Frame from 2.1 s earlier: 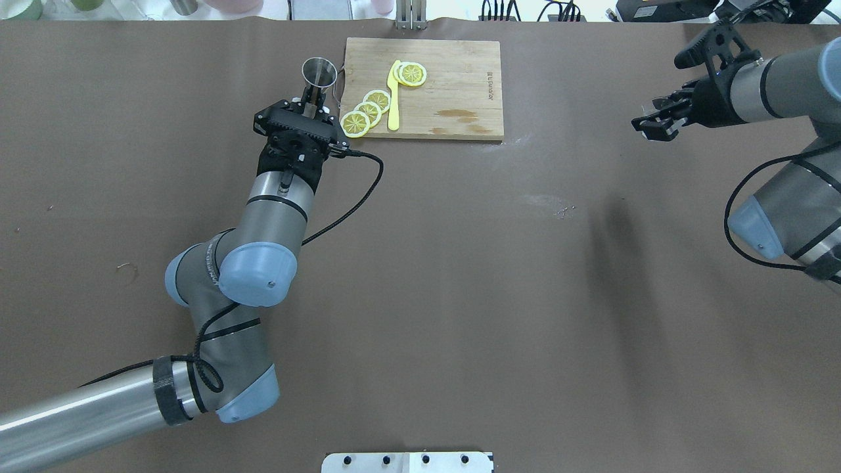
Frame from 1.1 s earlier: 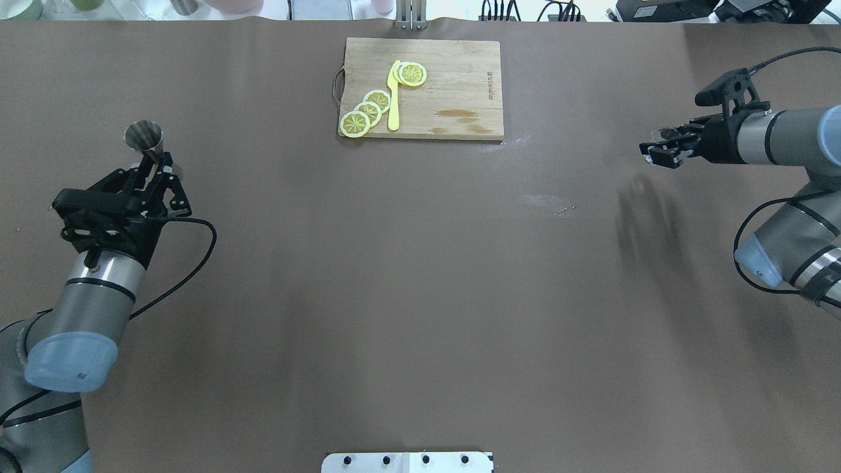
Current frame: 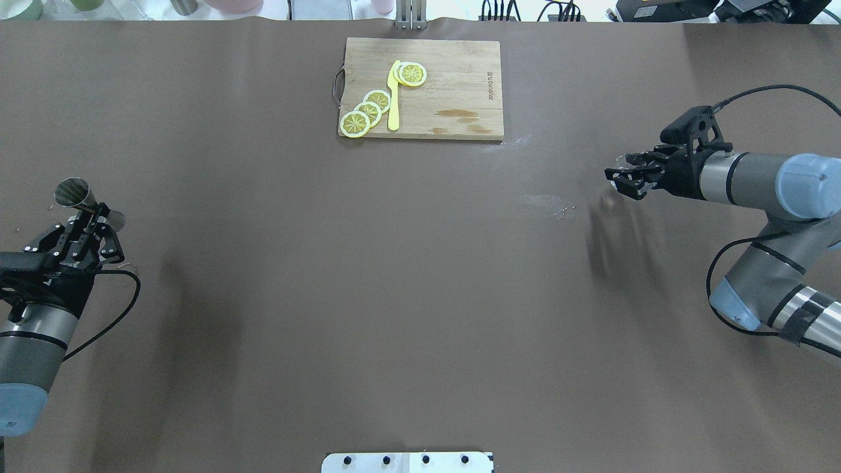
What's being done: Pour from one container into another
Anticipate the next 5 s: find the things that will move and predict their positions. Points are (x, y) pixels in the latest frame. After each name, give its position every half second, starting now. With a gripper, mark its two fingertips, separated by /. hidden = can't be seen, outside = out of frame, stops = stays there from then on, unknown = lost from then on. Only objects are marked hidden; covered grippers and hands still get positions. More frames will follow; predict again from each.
steel double-cone jigger: (89, 206) (87, 212) (88, 217) (87, 223) (91, 229) (91, 231) (93, 233) (96, 235) stops
small clear glass cup: (622, 171) (621, 189) (623, 207) (628, 217) (627, 219) (622, 220) stops
robot's left gripper: (93, 205)/(105, 205) (91, 211)/(103, 212) (91, 216)/(103, 217) (91, 222)/(102, 222) (93, 227)/(104, 227) (94, 229)/(105, 229) (97, 232)/(108, 232) (99, 233)/(110, 234) (101, 233)/(112, 233) (90, 235)/(123, 235) (79, 238)/(129, 239)
robot's right gripper: (609, 170)/(627, 157) (608, 187)/(626, 173) (609, 207)/(624, 190) (615, 217)/(630, 199) (614, 219)/(629, 201) (609, 216)/(623, 197) (603, 218)/(623, 192) (607, 222)/(631, 189) (666, 211)/(689, 176) (759, 200)/(784, 167) (830, 190)/outside

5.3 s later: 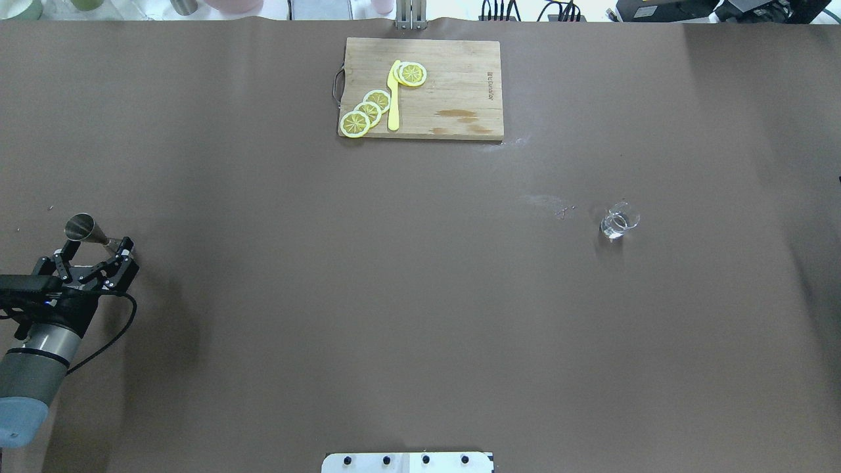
robot's left gripper: (81, 238)/(130, 239) (79, 234)/(129, 235) (62, 231)/(114, 232) (41, 221)/(95, 223) (32, 195)/(91, 201) (82, 168)/(140, 178) (144, 142)/(200, 157) (170, 118)/(224, 132) (160, 80)/(216, 99) (111, 57)/(166, 76) outside/(54, 42)

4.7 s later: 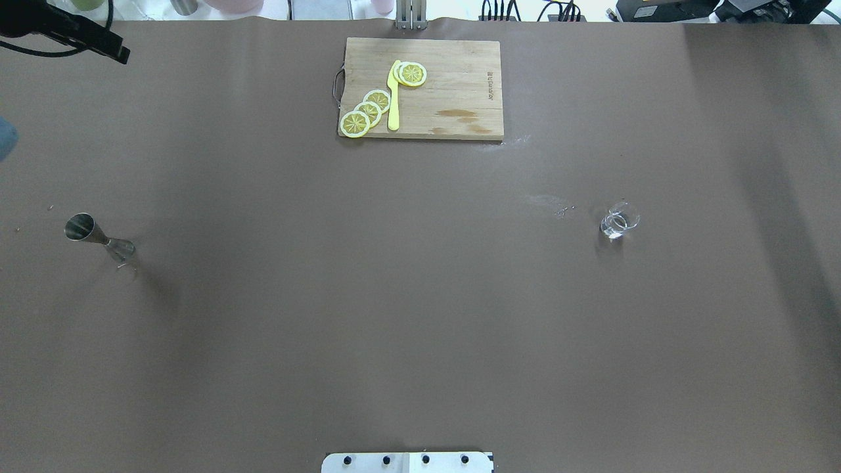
robot's left gripper: (66, 38)/(120, 56) outside outside outside outside outside outside stops

